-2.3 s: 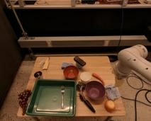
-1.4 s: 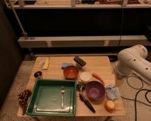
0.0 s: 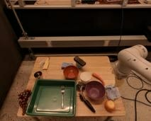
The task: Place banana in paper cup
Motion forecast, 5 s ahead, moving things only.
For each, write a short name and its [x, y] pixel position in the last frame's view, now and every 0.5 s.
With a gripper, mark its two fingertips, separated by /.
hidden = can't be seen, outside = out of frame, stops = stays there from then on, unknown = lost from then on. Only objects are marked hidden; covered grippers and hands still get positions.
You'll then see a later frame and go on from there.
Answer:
robot's right gripper: [116, 86]/[112, 72] [116, 86]/[112, 72] [109, 79]/[103, 65] [97, 74]/[88, 61] [97, 74]/[89, 61] [88, 65]/[78, 54] [71, 58]/[60, 49] [68, 57]/[56, 49] [66, 53]/[54, 47] [58, 49]/[46, 45] [53, 53]/[41, 50]

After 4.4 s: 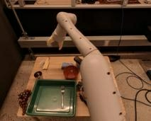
peeled banana: [45, 64] [45, 64] [45, 64] [45, 64] [45, 64] [45, 64] [45, 64] [45, 64] [45, 64] [46, 63] [51, 58]
robot's right gripper: [59, 49]/[47, 44] [54, 52]/[42, 49] [48, 58]/[36, 55] [47, 58]/[35, 56] [48, 60]/[37, 58] [48, 63]/[37, 61] [47, 63]/[36, 61] [46, 64]/[36, 62] [41, 64]/[39, 64] [43, 61]/[42, 60] [49, 52]/[48, 51]

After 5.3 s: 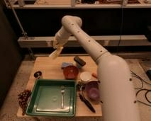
peeled banana: [56, 53] [70, 53] [78, 65] [85, 70] [85, 69] [85, 69] [85, 69] [85, 69] [85, 74] [88, 79] [86, 79]
robot's right gripper: [56, 47]/[55, 46] [70, 45]/[69, 44] [79, 57]/[78, 56] [86, 62]/[85, 61] [86, 62]/[85, 61] [86, 62]/[85, 61] [86, 62]/[85, 61] [86, 62]/[85, 61] [88, 65]/[87, 64] [91, 70]/[90, 69] [88, 72]/[88, 71]

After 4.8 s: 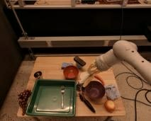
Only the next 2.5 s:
robot's right gripper: [89, 71]/[89, 70] [88, 73]/[87, 72] [86, 71]/[85, 70] [86, 70]/[85, 68] [89, 74]/[82, 65] [90, 75]/[81, 64]

